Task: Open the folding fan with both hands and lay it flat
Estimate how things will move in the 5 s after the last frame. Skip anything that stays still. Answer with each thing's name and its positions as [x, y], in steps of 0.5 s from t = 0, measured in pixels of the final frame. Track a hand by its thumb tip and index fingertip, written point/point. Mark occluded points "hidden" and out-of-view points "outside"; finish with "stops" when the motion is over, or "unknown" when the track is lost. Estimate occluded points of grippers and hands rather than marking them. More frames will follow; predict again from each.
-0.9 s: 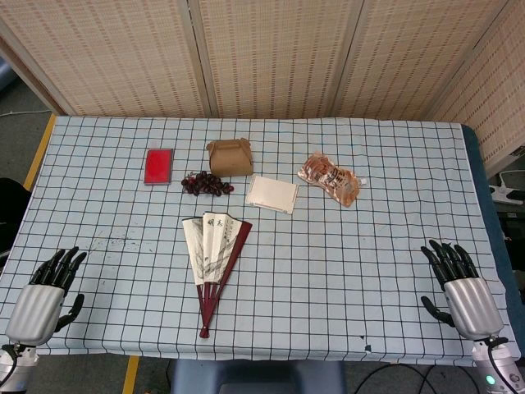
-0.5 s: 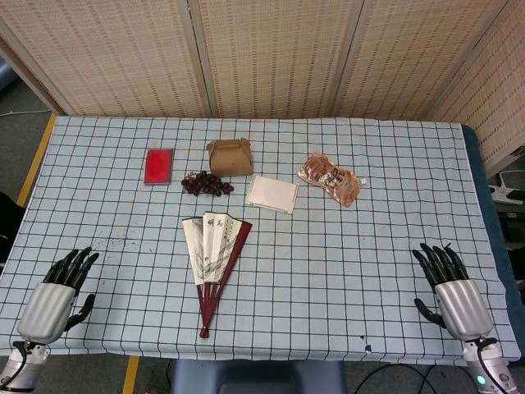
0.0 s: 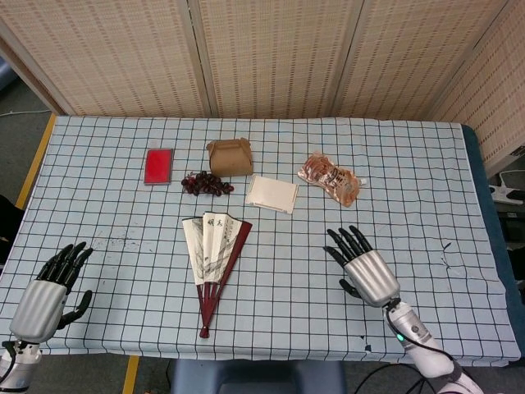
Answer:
paper folding fan with dark red ribs: [213, 259] [213, 259] [213, 259] [213, 259] [212, 261] [208, 257] [204, 249] [200, 242] [196, 244] [193, 247] [190, 247]
left robot hand: [89, 291]/[92, 249] [87, 291]/[90, 248] [86, 291]/[88, 248] [83, 290]/[85, 247] [84, 290]/[86, 247] [101, 294]/[106, 258] [140, 296]/[140, 257] [175, 296]/[170, 253] [167, 293]/[173, 256] [169, 280]/[172, 247] [175, 267]/[172, 242]
right robot hand: [341, 281]/[324, 248] [286, 273]/[268, 247] [250, 273]/[232, 251] [231, 277]/[217, 257] [226, 275]/[217, 260] [221, 263]/[215, 251] [217, 249]/[215, 239] [213, 239]/[211, 230] [210, 240]/[209, 232] [206, 241]/[205, 233] [204, 240]/[202, 231]

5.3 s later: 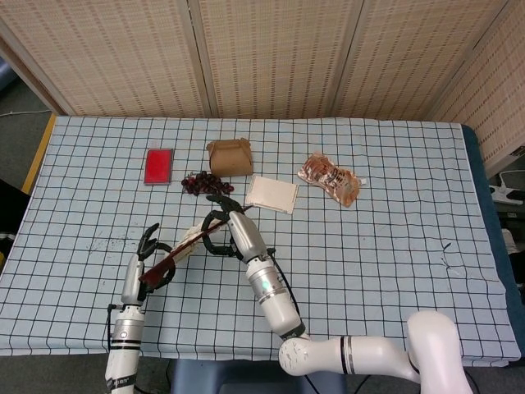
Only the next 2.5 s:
paper folding fan with dark red ribs: [189, 245] [198, 230] [213, 220] [222, 228] [231, 241] [258, 252]
left robot hand: [173, 265]/[172, 250] [162, 269]/[161, 250] [147, 263]/[149, 250] [143, 261]/[144, 248] [146, 267]/[145, 243] [139, 277]/[127, 242]
right robot hand: [205, 237]/[203, 229] [226, 229]/[224, 221] [252, 227]/[249, 218] [269, 232]/[266, 224] [290, 249]/[286, 240] [321, 277]/[313, 246]

